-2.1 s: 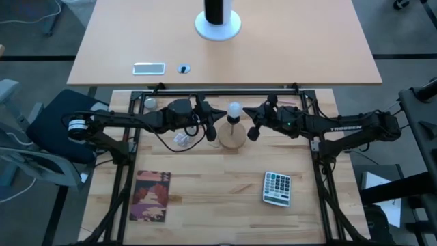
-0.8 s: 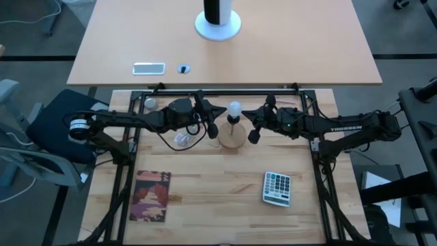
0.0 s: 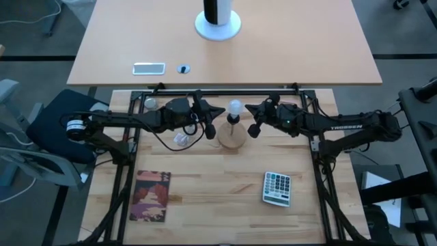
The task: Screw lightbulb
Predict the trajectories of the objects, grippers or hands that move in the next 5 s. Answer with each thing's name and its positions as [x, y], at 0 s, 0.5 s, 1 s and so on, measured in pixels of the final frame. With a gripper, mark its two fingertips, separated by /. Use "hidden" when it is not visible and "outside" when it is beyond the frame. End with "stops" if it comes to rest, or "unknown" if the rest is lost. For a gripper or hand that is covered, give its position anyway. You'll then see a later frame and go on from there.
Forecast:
robot's right gripper: [246, 106]/[246, 106] [242, 108]/[242, 108] [242, 108]/[242, 108] [241, 111]/[241, 111] [243, 112]/[243, 112] [245, 109]/[245, 109] [243, 110]/[243, 110] [240, 113]/[240, 113] [244, 106]/[244, 106] [241, 109]/[241, 109] [241, 113]/[241, 113]

